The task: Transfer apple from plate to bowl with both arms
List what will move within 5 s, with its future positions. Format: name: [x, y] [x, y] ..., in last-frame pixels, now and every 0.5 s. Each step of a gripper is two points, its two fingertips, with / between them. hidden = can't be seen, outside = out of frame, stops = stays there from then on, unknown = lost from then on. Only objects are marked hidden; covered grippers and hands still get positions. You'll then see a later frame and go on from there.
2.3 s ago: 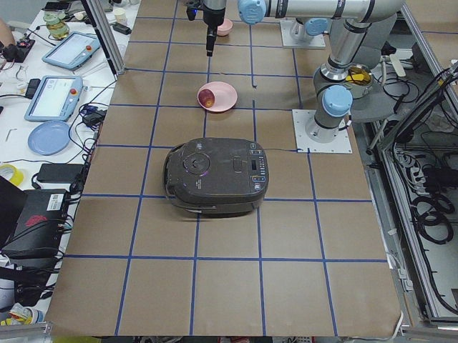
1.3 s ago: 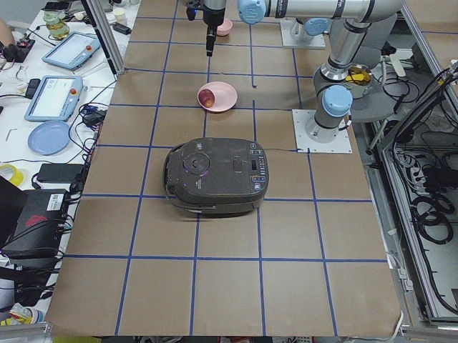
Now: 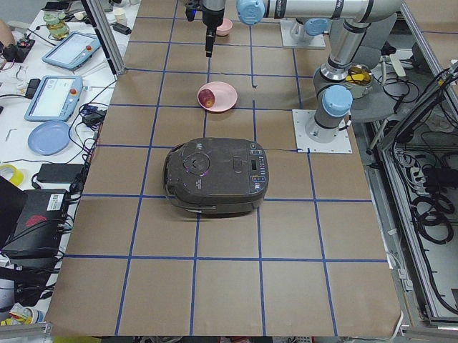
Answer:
red apple: [206, 98] [206, 98] [206, 98] [206, 98] [206, 98] [206, 98] [205, 94] [204, 89] [207, 75] [210, 62] [209, 61]
robot's left gripper: [209, 58]/[211, 45] [208, 59]/[210, 45] [200, 66]/[201, 52] [196, 82]/[196, 69] [203, 96]/[199, 83] [209, 102]/[203, 91] [211, 105]/[207, 95] [208, 97]/[206, 88] [212, 80]/[213, 70] [211, 68]/[213, 59] [210, 67]/[212, 57]
robot's right gripper: outside outside outside outside outside outside [216, 2]/outside [218, 16]/[219, 7] [222, 29]/[222, 23] [220, 27]/[220, 26] [214, 32]/[214, 31]

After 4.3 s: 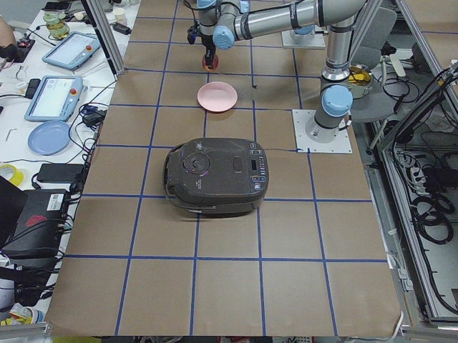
red apple: [210, 63] [209, 62] [209, 60] [209, 59] [211, 51] [212, 44] [214, 45] [215, 47] stops
robot's left gripper: [211, 70]/[213, 61] [210, 67]/[213, 57] [210, 67]/[213, 57] [210, 67]/[213, 57] [211, 63]/[212, 52] [214, 52]/[212, 41] [219, 54]/[216, 43] [218, 55]/[216, 45] [218, 54]/[215, 44] [217, 52]/[213, 38] [214, 52]/[213, 37]
robot's right gripper: [222, 28]/[222, 27] [215, 27]/[215, 27] [217, 45]/[217, 45] [217, 48]/[218, 45] [209, 21]/[212, 12] outside outside stops

